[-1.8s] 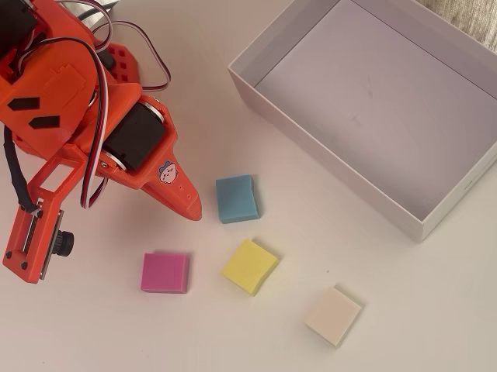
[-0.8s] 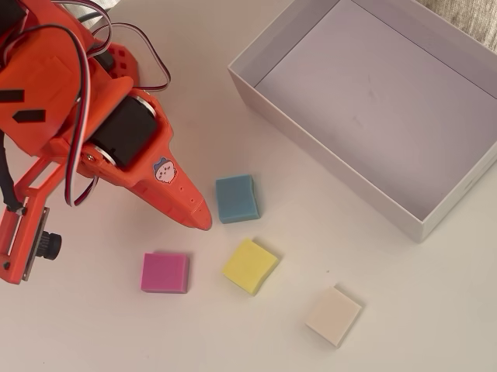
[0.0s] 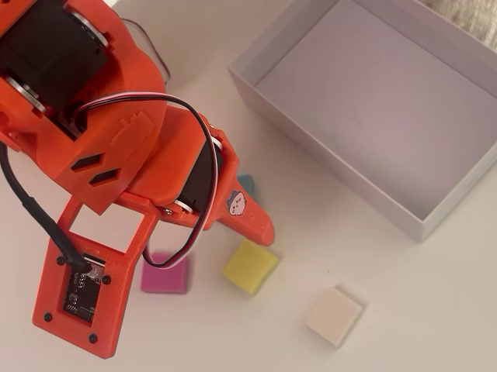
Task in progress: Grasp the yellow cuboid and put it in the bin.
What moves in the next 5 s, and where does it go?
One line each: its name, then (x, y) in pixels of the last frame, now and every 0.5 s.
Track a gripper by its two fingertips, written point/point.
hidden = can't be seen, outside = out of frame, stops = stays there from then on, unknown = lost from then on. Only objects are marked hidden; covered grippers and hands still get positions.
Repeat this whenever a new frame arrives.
yellow cuboid: (250, 266) (250, 266) (250, 266) (250, 266) (250, 266) (248, 266) (281, 251) (343, 151) (351, 54) (341, 87) (330, 120)
gripper: (207, 216)/(259, 238) (196, 256)/(243, 287) (212, 255)/(260, 283) (218, 247)/(266, 272) (224, 255)/(272, 281) (220, 246)/(241, 257) (232, 277)/(251, 288) (364, 104)/(388, 91) (322, 74)/(342, 61) (355, 81)/outside (248, 227)/(298, 199)

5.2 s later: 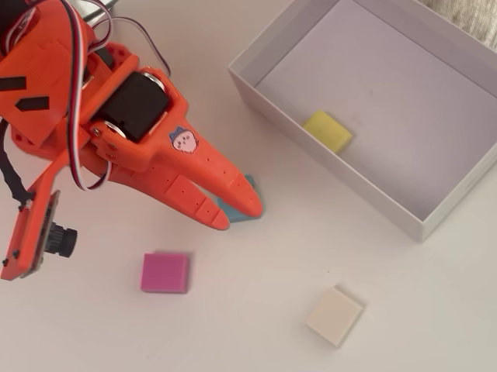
gripper: (227, 229)/(256, 223) (202, 215)/(202, 215) (198, 211)/(201, 212) stops

